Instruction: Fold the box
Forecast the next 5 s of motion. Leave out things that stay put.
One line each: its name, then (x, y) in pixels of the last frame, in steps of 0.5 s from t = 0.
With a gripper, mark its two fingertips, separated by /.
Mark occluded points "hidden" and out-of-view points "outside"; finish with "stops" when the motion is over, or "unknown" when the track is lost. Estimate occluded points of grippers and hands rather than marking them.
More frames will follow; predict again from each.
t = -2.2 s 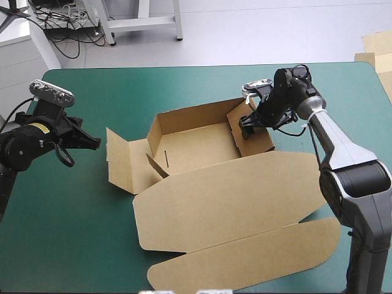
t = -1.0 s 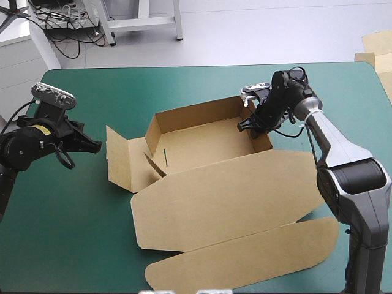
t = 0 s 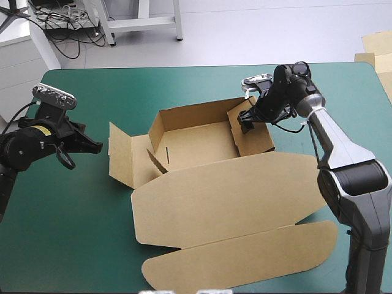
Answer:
brown cardboard box: (224, 194) (228, 196) (242, 186) (263, 156) (262, 137) (251, 138) (247, 140) (248, 141) (248, 142) (243, 134) (235, 119)
left gripper: (83, 135)/(88, 138) (83, 135)/(88, 138) (81, 134)/(85, 138) (73, 137)/(77, 142) (88, 142)/(90, 147) (123, 139)/(124, 143) (141, 124)/(143, 127) (153, 109)/(154, 114) (159, 103)/(160, 108) (160, 101)/(161, 106) (161, 90)/(166, 97)
right gripper: (244, 132)/(262, 125) (253, 130)/(261, 126) (272, 114)/(276, 111) (307, 85)/(312, 83) (324, 70)/(329, 69) (314, 69)/(319, 67) (308, 69)/(313, 67) (303, 68)/(307, 66) (289, 65)/(294, 63) (277, 56)/(282, 54) (272, 46)/(277, 44)

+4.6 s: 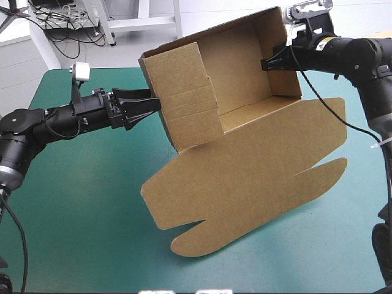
brown cardboard box: (241, 130) (232, 114) (231, 107) (233, 113) (230, 136) (217, 159) (209, 184) (205, 198) (207, 199) stops
left gripper: (159, 100)/(161, 105) (161, 86)/(168, 94) (161, 67)/(178, 74) (164, 70)/(184, 74) (160, 97)/(173, 98) (146, 113)/(157, 115) (144, 134)/(155, 136) (144, 147)/(153, 149) (145, 151)/(159, 154) (135, 149)/(154, 154) (117, 140)/(132, 144)
right gripper: (273, 52)/(278, 51) (271, 43)/(276, 42) (280, 41)/(285, 41) (283, 48)/(288, 48) (273, 67)/(278, 67) (260, 87)/(265, 87) (250, 114)/(255, 113) (244, 131)/(250, 130) (236, 135)/(252, 132) (230, 132)/(253, 128) (233, 122)/(250, 120)

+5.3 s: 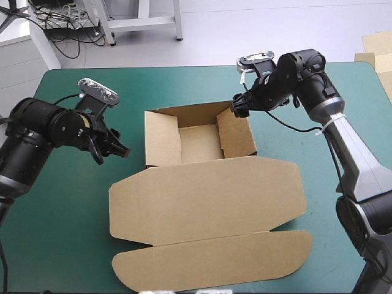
brown cardboard box: (209, 198) (209, 198) (209, 198) (215, 199) (250, 186) (313, 152) (330, 157) (332, 159) stops
left gripper: (105, 134)/(118, 137) (85, 166)/(95, 170) (76, 189)/(85, 193) (74, 187)/(84, 191) (74, 185)/(83, 189) (73, 181)/(82, 185) (72, 180)/(81, 184) (73, 178)/(82, 183) (73, 177)/(83, 181) (76, 173)/(85, 177) (79, 190)/(88, 194)
right gripper: (235, 116)/(247, 115) (235, 117)/(248, 116) (235, 132)/(249, 128) (243, 133)/(249, 130) (283, 119)/(287, 117) (370, 92)/(373, 92) (388, 103)/(391, 103) (379, 100)/(391, 103) (374, 81)/(391, 84) (317, 89)/(331, 92) (306, 137)/(319, 137)

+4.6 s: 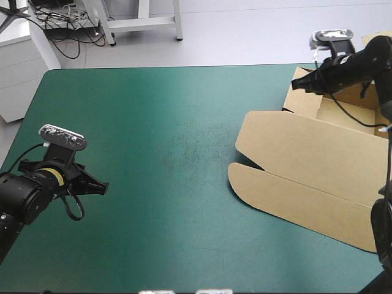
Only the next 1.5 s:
left gripper: (77, 172)/(86, 176) (79, 193)/(88, 197) (81, 213)/(90, 217) (83, 229)/(92, 233)
right gripper: (307, 91)/(321, 94) (306, 145)/(319, 145) (305, 199)/(317, 195) (304, 239)/(315, 234)

